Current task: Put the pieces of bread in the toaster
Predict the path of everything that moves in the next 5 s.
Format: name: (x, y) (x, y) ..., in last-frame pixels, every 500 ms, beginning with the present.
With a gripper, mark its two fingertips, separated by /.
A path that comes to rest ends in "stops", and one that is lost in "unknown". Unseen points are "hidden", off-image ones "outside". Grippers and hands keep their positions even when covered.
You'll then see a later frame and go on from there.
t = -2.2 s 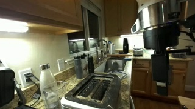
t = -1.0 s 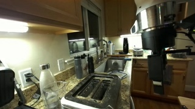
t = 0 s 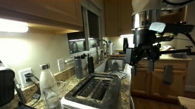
gripper: (150, 70)/(134, 74) (148, 67)/(131, 69) (147, 68)/(130, 69) (147, 70)/(129, 72) (141, 72)/(123, 73) (140, 71)/(123, 70) (136, 70)/(120, 69) (130, 72)/(116, 71) (128, 76)/(114, 75) (126, 78)/(113, 76) (125, 81)/(112, 79)

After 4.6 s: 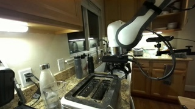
gripper: (126, 78)/(113, 77) (124, 81)/(112, 79) (123, 82)/(111, 80) (121, 81)/(111, 80) (120, 81)/(111, 80) (118, 81)/(112, 80) (115, 81)/(113, 81) (115, 81)/(113, 81) (114, 80)/(113, 80) stops

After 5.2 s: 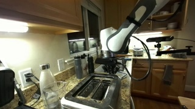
slice of bread: hidden hidden hidden (107, 71) (111, 66) (113, 63) (114, 62) (113, 61) (110, 62) (105, 61) (102, 64)
gripper: (113, 78)/(111, 77) (109, 74)/(108, 73) (109, 72)/(108, 72) (111, 66)/(109, 66) (114, 60)/(113, 60) (117, 57)/(115, 57) (120, 54)/(118, 54) (119, 54)/(116, 54) (116, 53)/(113, 54) (112, 52)/(109, 52) (108, 56)/(105, 56)

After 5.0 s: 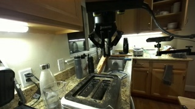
slice of bread: (102, 64) (98, 69) (95, 71) (97, 71) (97, 72) (96, 75) (92, 77) (91, 77) (93, 77) (93, 82) (91, 89)
gripper: (108, 56)/(105, 56) (104, 60)/(101, 60) (100, 63)/(97, 63) (102, 61)/(99, 62) (101, 62)/(98, 63) (101, 66)/(98, 67) (96, 67)/(93, 68) (94, 68)/(91, 69) (96, 67)/(93, 68) (99, 68)/(94, 69) (103, 65)/(90, 70)

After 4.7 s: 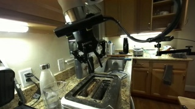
gripper: (101, 67)/(92, 70) (106, 63)/(89, 69) (113, 61)/(97, 66) (124, 60)/(109, 64) (132, 63)/(117, 67) (133, 63)/(120, 65) (128, 65)/(116, 66) (125, 68)/(114, 68) (125, 71)/(113, 71) (124, 74)/(113, 74) (122, 74)/(112, 74)

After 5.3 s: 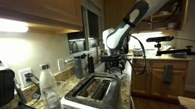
gripper: (121, 74)/(111, 74) (119, 75)/(109, 75) (118, 77)/(108, 77) (118, 77)/(108, 77) (119, 77)/(108, 78) (119, 78)/(109, 78) (118, 78)/(109, 78) (116, 79)/(111, 79) (115, 79)/(113, 79) (115, 79)/(113, 79) (113, 72)/(111, 72)

